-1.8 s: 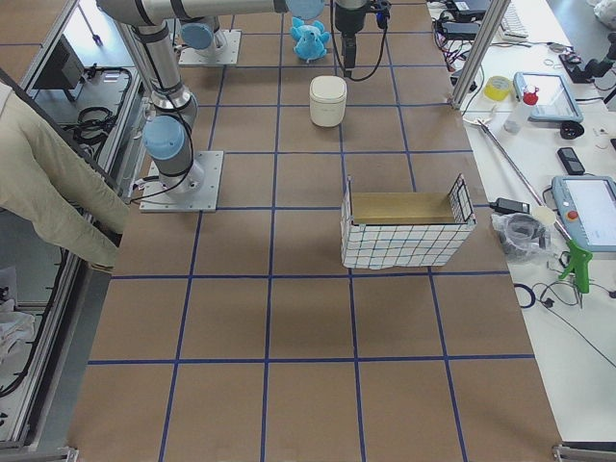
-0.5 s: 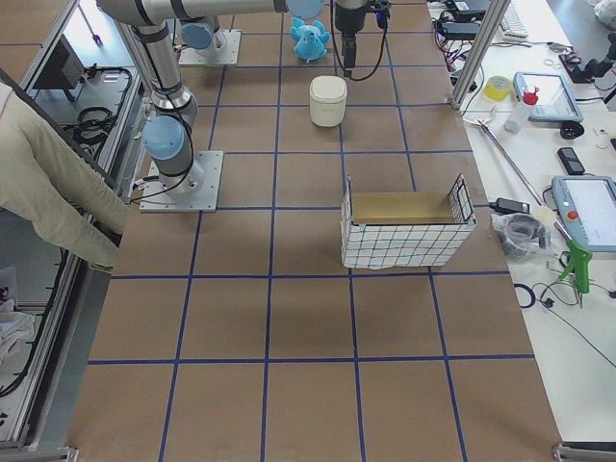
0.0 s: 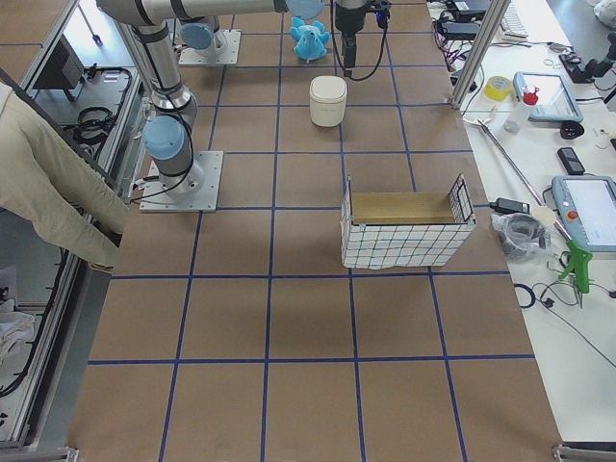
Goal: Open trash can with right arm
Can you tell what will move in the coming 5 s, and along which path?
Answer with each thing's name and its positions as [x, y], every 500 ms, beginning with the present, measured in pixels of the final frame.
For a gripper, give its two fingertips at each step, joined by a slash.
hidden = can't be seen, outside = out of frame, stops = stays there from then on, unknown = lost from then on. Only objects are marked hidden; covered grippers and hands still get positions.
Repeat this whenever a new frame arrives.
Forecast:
black robot gripper: [347, 76]/[349, 76] [347, 73]/[349, 73] [339, 57]/[341, 57] [332, 46]/[334, 46] [333, 59]/[335, 59] [334, 73]/[336, 73] [334, 84]/[336, 84] [330, 86]/[332, 86] [325, 87]/[327, 87] stops

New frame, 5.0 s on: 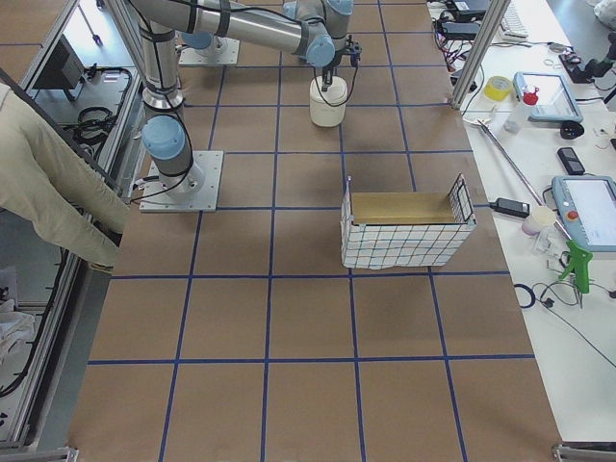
black robot gripper: [323, 90]/[325, 90] [325, 78]/[326, 78] [326, 66]/[328, 66] [338, 72]/[341, 72] [358, 89]/[360, 89] [355, 88]/[357, 88] [352, 86]/[354, 86] [350, 86]/[352, 86] [350, 89]/[351, 89] [347, 90]/[349, 90] [345, 90]/[347, 90]

